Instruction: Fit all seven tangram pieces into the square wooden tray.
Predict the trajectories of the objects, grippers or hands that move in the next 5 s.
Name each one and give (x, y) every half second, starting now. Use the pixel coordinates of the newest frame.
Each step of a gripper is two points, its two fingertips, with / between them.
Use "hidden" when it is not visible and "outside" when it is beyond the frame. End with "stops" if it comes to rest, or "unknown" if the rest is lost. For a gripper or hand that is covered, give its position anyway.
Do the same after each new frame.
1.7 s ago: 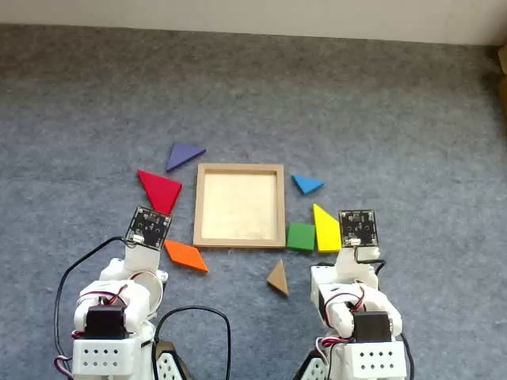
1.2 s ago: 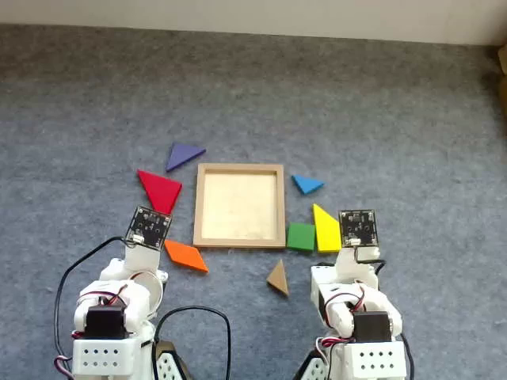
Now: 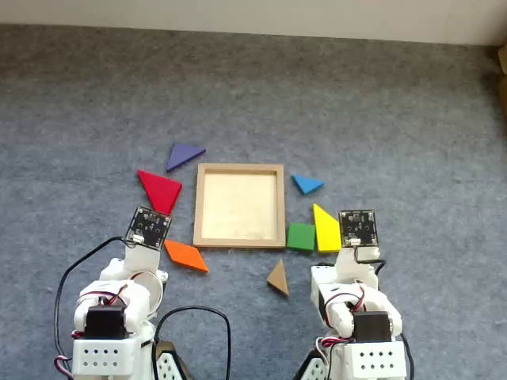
right gripper: (339, 264)/(347, 264) (350, 253)/(359, 252) (353, 228)/(373, 226) (322, 234)/(358, 222) (315, 241)/(352, 223) (314, 244)/(348, 226) (322, 238)/(352, 223) (300, 222)/(329, 211) (270, 205)/(300, 196) (260, 200)/(292, 196) (253, 198)/(288, 200)

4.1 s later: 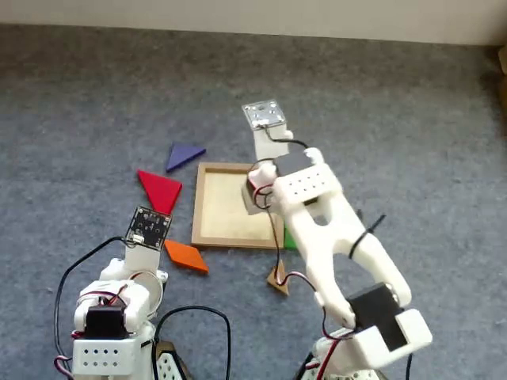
right gripper: (265, 201)/(295, 193) (258, 199)/(291, 197) (252, 198)/(287, 200) (250, 197)/(287, 202) (243, 198)/(286, 201) (254, 190)/(293, 191) (261, 193)/(295, 192) (265, 200)/(295, 197) (269, 206)/(295, 202) (292, 198)/(316, 194) (312, 200)/(333, 196)

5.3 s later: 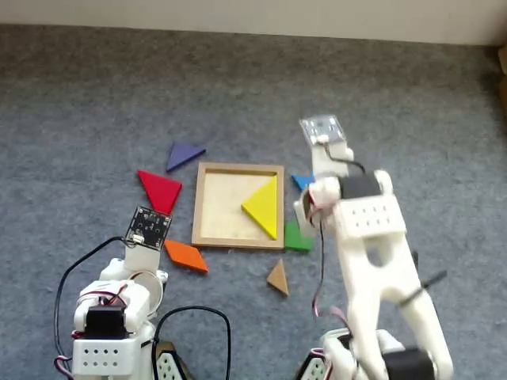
left gripper: (136, 261)/(143, 263) (136, 261)/(143, 263) (136, 261)/(143, 263) (127, 247)/(144, 249) (119, 232)/(146, 235) (119, 213)/(157, 213) (138, 191)/(188, 188) (140, 192)/(189, 190) (142, 193)/(190, 191) stops
right gripper: (315, 213)/(335, 209) (337, 249)/(354, 246) (334, 260)/(349, 258) (332, 256)/(348, 255) (331, 253)/(348, 253) stops

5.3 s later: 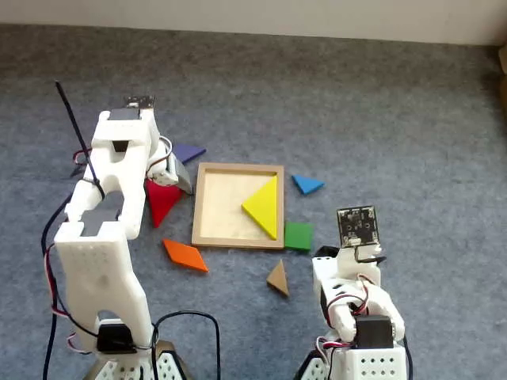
large yellow triangle: (265, 207) (265, 207) (265, 207) (265, 207) (265, 207) (270, 208) (286, 211) (296, 214) stops
large red triangle: (162, 196) (161, 194) (166, 193) (164, 194) (161, 191) (179, 197) (209, 211) (218, 220) (218, 220) (218, 220) (239, 207)
square wooden tray: (239, 205) (239, 205) (239, 205) (239, 205) (239, 205) (246, 206) (263, 209) (273, 211) stops
green square: (298, 236) (298, 236) (298, 236) (298, 236) (298, 236) (303, 237) (319, 241) (330, 243) stops
small blue triangle: (307, 184) (307, 184) (307, 184) (307, 184) (307, 184) (309, 185) (318, 187) (326, 189) stops
left gripper: (144, 192)/(192, 194) (145, 192)/(187, 196) (161, 177)/(195, 189) (150, 189)/(193, 198) (148, 187)/(188, 196) (169, 187)/(203, 198) (212, 194)/(243, 208) (211, 195)/(244, 210) (161, 192)/(200, 207) (158, 217)/(180, 228) (198, 220)/(219, 230)

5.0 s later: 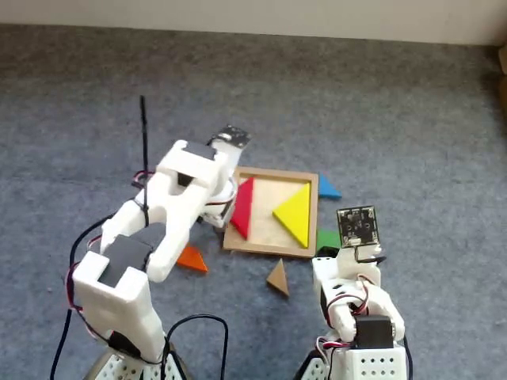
large red triangle: (239, 207) (251, 206) (251, 206) (255, 209) (266, 218) (272, 224) (272, 225) (272, 225) (275, 228) (280, 232) (279, 232)
left gripper: (198, 220)/(219, 230) (242, 199)/(261, 207) (231, 184)/(251, 190) (233, 179)/(251, 185) (242, 191)/(258, 197) (248, 196)/(262, 203) (247, 197)/(261, 204) (245, 204)/(268, 213) (245, 212)/(285, 224) (248, 219)/(292, 233) (244, 222)/(290, 236)

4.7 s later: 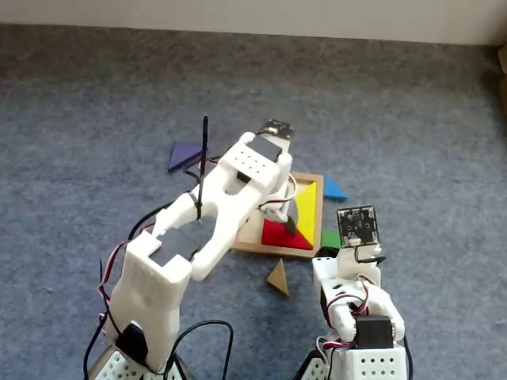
large red triangle: (280, 232) (279, 232) (269, 226) (269, 226) (269, 226) hidden hidden hidden hidden hidden (266, 210)
left gripper: (248, 219)/(293, 233) (242, 223)/(288, 238) (234, 198)/(286, 207) (151, 207)/(222, 205) (114, 236)/(179, 222) (112, 247)/(172, 229) (109, 248)/(167, 230) stops
right gripper: (330, 251)/(348, 251) (330, 251)/(348, 251) (330, 251)/(348, 251) (334, 242)/(351, 241) (316, 232)/(334, 226) (273, 235)/(296, 224) (254, 237)/(283, 222) (252, 233)/(279, 219) (253, 231)/(277, 218) (245, 225)/(268, 211) (251, 216)/(274, 203)

